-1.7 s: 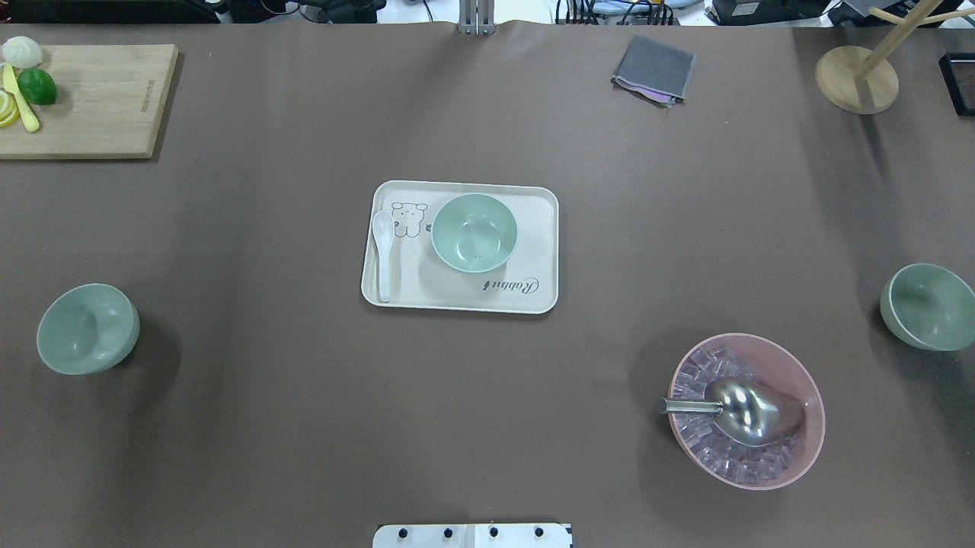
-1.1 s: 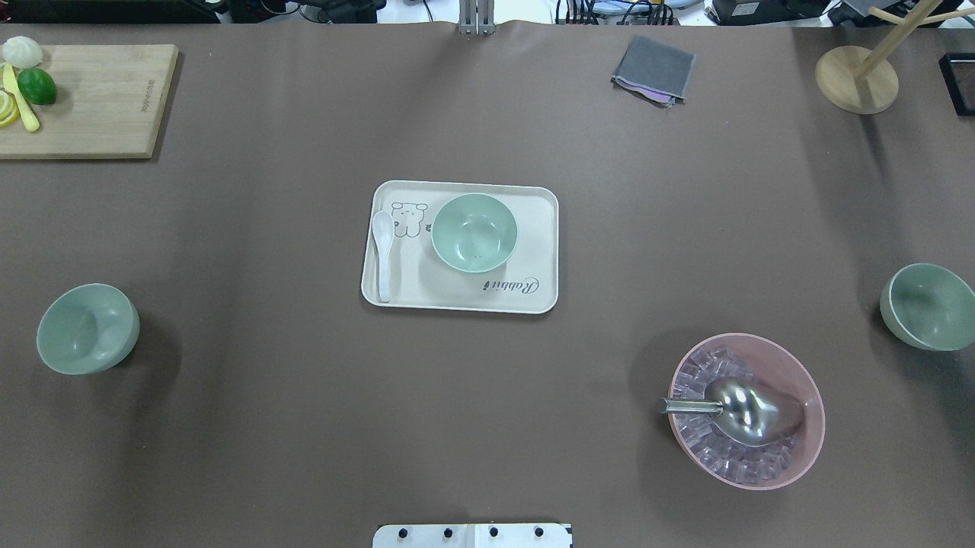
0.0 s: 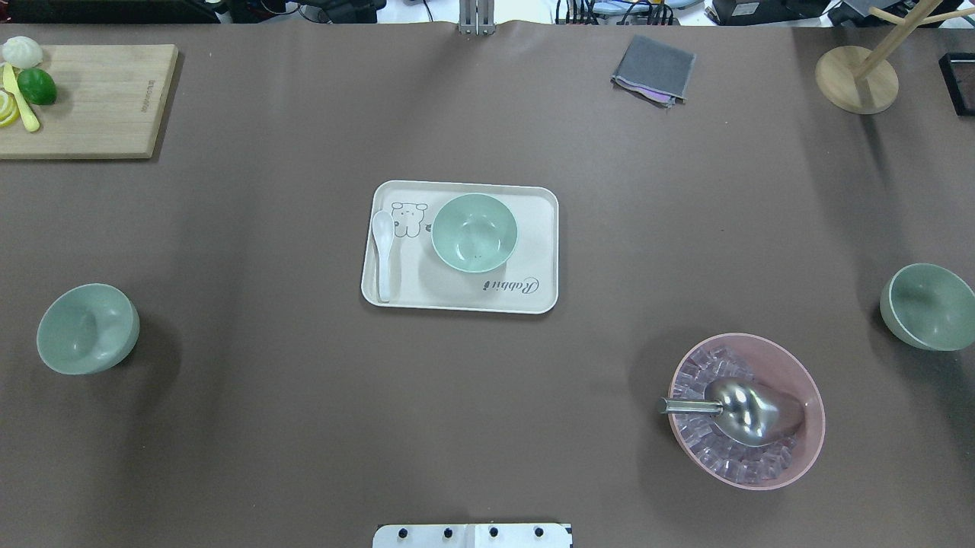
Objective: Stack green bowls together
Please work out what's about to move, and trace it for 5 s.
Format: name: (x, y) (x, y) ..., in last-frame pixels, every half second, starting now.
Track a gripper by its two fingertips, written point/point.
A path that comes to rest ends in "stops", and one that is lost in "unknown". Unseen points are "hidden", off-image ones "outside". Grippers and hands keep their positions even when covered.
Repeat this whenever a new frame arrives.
green bowl: (929, 307) (929, 307) (929, 307) (929, 307) (910, 288) (889, 264) (781, 213) (637, 177) (545, 188) (492, 197) (483, 210)
green bowl: (88, 329) (88, 329) (88, 329) (88, 329) (88, 329) (88, 329) (88, 329) (88, 329) (88, 329) (91, 328) (111, 321)
robot's left gripper: outside outside outside outside outside outside outside/(10, 217) (8, 267)/(63, 267) (41, 309)/(92, 318) (51, 317)/(88, 324) (78, 327)/(80, 327)
robot's right gripper: outside outside (954, 263)/outside (940, 290)/outside (939, 296)/(965, 291) (932, 286)/(935, 285) (832, 209)/(834, 210) (656, 194)/(658, 196) (577, 214)/(580, 215) (530, 221)/(533, 223) (510, 228)/(512, 229)

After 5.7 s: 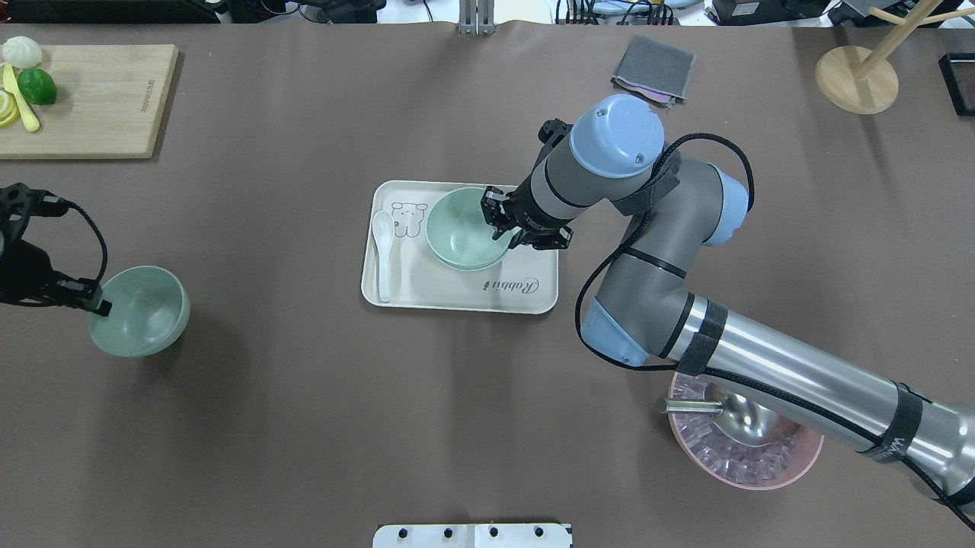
green bowl: (139, 311) (299, 252) (419, 218) (481, 210) (476, 212) (474, 217) stops
robot's left gripper: (109, 312)/(111, 312) (250, 261)/(252, 261) (391, 232)/(393, 231) (440, 228)/(443, 227) (436, 224)/(439, 223) (437, 230)/(441, 229) (381, 219)/(430, 205) (203, 208)/(257, 201) outside/(45, 254) outside outside
robot's right gripper: (501, 236)/(509, 241) (540, 205)/(586, 232) (659, 185)/(710, 210) (755, 196)/(807, 211) (785, 203)/(838, 215) (789, 204)/(842, 216) (797, 204)/(850, 215) (871, 199)/(925, 206) (966, 211)/outside outside outside

